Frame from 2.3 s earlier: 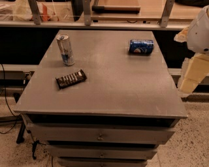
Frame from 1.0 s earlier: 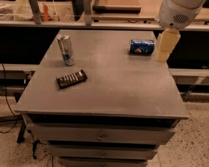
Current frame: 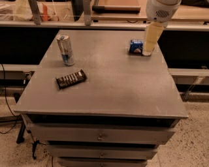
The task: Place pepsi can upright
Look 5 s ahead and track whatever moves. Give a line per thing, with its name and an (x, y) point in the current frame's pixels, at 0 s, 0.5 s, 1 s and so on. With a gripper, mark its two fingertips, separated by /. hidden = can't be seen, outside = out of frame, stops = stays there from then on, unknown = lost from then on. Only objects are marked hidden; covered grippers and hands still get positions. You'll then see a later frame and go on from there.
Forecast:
blue pepsi can: (141, 47) (141, 47) (141, 47) (141, 47) (141, 47) (141, 47) (141, 47) (141, 48) (142, 48) (141, 43) (139, 37)
robot gripper with yellow fingers: (146, 54)/(148, 20) (141, 55)/(143, 25) (138, 56)/(140, 29) (136, 57)/(138, 32) (135, 58)/(137, 35) (134, 59)/(137, 37) (134, 58)/(137, 39) (135, 56)/(137, 41) (135, 54)/(137, 43) (134, 49)/(136, 37) (132, 43)/(134, 31)

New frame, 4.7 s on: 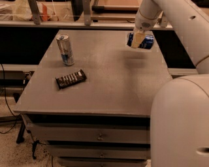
blue pepsi can: (140, 41) (138, 36) (135, 33) (135, 32) (137, 32) (139, 35) (140, 38) (141, 41) (141, 43) (141, 45) (141, 46)
robot gripper with yellow fingers: (134, 47)/(136, 36) (131, 41)/(133, 30) (127, 37)/(130, 26) (128, 34)/(130, 24) (130, 33)/(132, 24) (133, 35)/(134, 26) (135, 38)/(136, 29) (136, 40)/(137, 31) (137, 43)/(137, 34) (137, 45)/(138, 36) (138, 47)/(139, 36)

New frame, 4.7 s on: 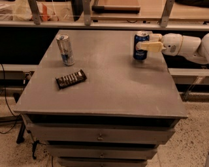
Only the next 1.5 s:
robot gripper with yellow fingers: (137, 46)/(138, 37) (138, 48)/(140, 35) (139, 50)/(141, 34) (139, 51)/(142, 33)

